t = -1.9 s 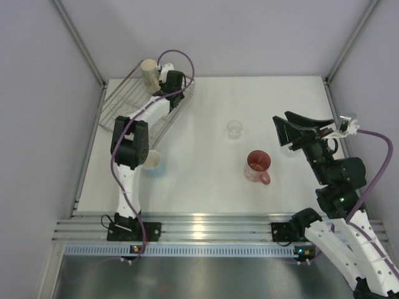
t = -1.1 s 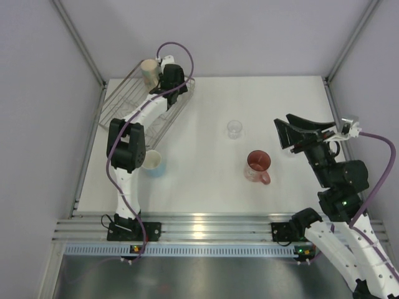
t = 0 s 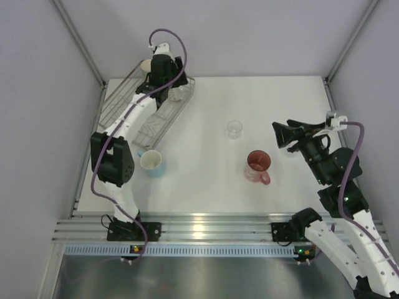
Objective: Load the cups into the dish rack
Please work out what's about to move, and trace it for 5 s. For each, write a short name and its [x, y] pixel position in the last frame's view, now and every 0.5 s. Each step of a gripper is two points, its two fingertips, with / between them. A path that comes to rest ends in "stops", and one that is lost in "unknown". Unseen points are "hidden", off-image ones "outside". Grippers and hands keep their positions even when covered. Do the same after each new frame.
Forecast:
pink patterned mug: [257, 167] [257, 167] [257, 167] [257, 167] [257, 167] [253, 161] [245, 115] [227, 100] [218, 96] [215, 95] [213, 95]
robot's left gripper: [173, 78]/[186, 76] [191, 123]/[203, 124] [189, 143]/[200, 146] [186, 144]/[196, 147] [182, 144]/[192, 148] [181, 144]/[191, 148] [201, 129]/[209, 132] [214, 114]/[218, 118] [223, 115]/[224, 117] [224, 120]/[224, 120] [221, 117]/[222, 117]
robot's right gripper: [275, 121]/[288, 119] [259, 135]/[270, 132] [250, 159]/[260, 154] [243, 171]/[253, 165] [242, 172]/[248, 169] [245, 161]/[246, 160] [243, 116]/[245, 116] [231, 93]/[231, 93] [220, 94]/[221, 94] [223, 102]/[223, 102] [235, 114]/[239, 112]

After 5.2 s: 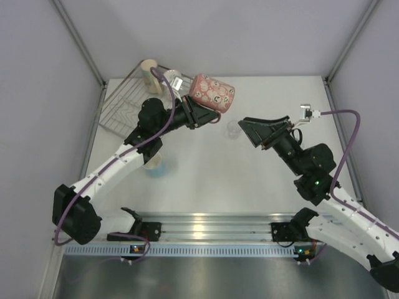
pink patterned mug: [212, 95] [198, 81] [170, 77] [143, 76] [142, 77] [141, 82] [140, 84] [139, 85] [139, 87] stops
robot's left gripper: [217, 113]/[219, 113] [201, 99]/[204, 99] [170, 93]/[173, 91] [151, 93]/[154, 92] [150, 92]/[153, 90] [148, 96]/[151, 95] [147, 99]/[150, 97] [145, 98]/[148, 96] [145, 103]/[147, 101] stops
robot's right gripper: [240, 120]/[245, 118] [251, 125]/[258, 122] [255, 127]/[265, 124] [260, 128]/[272, 125] [260, 128]/[274, 124] [260, 129]/[275, 125] [263, 129]/[278, 126] [263, 130]/[279, 126] stops

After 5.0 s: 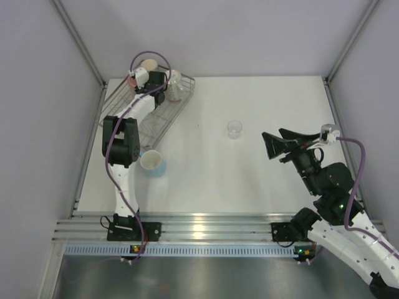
light blue mug: [153, 163] [153, 163] [153, 163] [153, 163] [153, 163] [153, 163] [153, 163] [153, 163] [158, 164] [170, 164] [192, 165]
robot's left gripper: [145, 101]/[148, 100] [145, 102]/[148, 100] [145, 102]/[148, 100] [143, 99]/[148, 96] [142, 94]/[150, 90] [146, 89]/[157, 87] [146, 125]/[158, 124] [149, 150]/[162, 149] [158, 161]/[165, 160] [176, 161]/[176, 161] [197, 160]/[197, 160]
robot's right gripper: [264, 132]/[280, 128] [266, 132]/[282, 128] [266, 133]/[283, 130] [267, 133]/[283, 130] [266, 135]/[283, 132] [267, 141]/[285, 138] [255, 153]/[271, 149] [244, 163]/[259, 159] [236, 160]/[251, 156] [235, 161]/[250, 158] [236, 163]/[251, 160]

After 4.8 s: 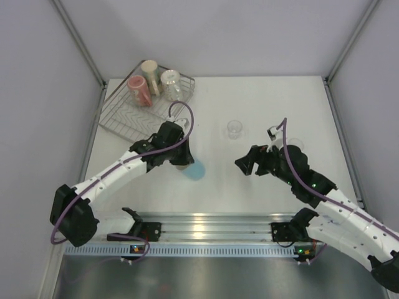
light blue mug: [190, 166] [198, 163] [194, 159] [198, 160] [204, 161] [204, 161] [204, 161] [206, 161] [209, 162] [221, 136] [220, 135]
robot's left gripper: [193, 161]/[193, 161] [199, 158]/[199, 158] [196, 154]/[196, 154] [207, 157]/[207, 157] [207, 158]/[215, 159] [190, 137]/[202, 137] [165, 141]/[178, 137] [165, 145]/[177, 141] [169, 149]/[181, 144] [180, 141]/[188, 137] [197, 154]/[202, 151]
robot's right gripper: [236, 161]/[251, 157] [234, 163]/[249, 158] [233, 161]/[248, 155] [237, 161]/[253, 155] [240, 163]/[257, 158] [235, 145]/[251, 138] [211, 150]/[223, 142] [210, 164]/[220, 159] [213, 164]/[216, 163] [225, 128]/[228, 125] [224, 127]/[225, 123]

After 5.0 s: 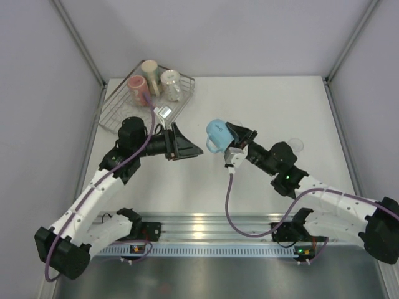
light blue mug: [220, 135] [217, 150] [215, 152] [214, 152] [214, 150] [218, 144] [215, 124] [191, 107] [171, 95] [163, 93] [165, 94]
robot's left gripper: [198, 154]/[202, 151] [206, 160]/[211, 157] [213, 166]/[216, 163] [215, 168]/[217, 164] [216, 168]/[217, 167] [221, 163]/[221, 162] [220, 142]/[222, 141] [187, 124]/[190, 124] [164, 105]/[167, 105] stops
robot's right gripper: [224, 127]/[225, 123] [219, 142]/[221, 139] [216, 144]/[217, 141] [216, 144]/[217, 141] [214, 143]/[216, 140] [218, 148]/[227, 134] [228, 164]/[240, 146] [230, 157]/[245, 145] [228, 163]/[244, 156] [235, 164]/[251, 158] [238, 165]/[254, 159]

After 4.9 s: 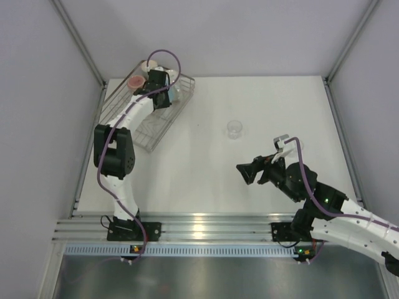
robot's left gripper: [162, 105]/[165, 105] [164, 108]/[166, 108] [164, 111]/[167, 110] [164, 109]/[168, 108] [163, 109]/[168, 108] [157, 98]/[166, 95] [168, 123]/[186, 122] [194, 163]/[207, 168] [190, 166]/[202, 173] stops
robot's right gripper: [237, 165]/[254, 159] [238, 165]/[255, 158] [240, 164]/[257, 158] [242, 165]/[259, 158] [243, 165]/[260, 159] [243, 166]/[260, 162] [236, 159]/[255, 159] [268, 129]/[293, 136] [285, 132]/[293, 133] [286, 148]/[292, 148] [285, 149]/[285, 149]

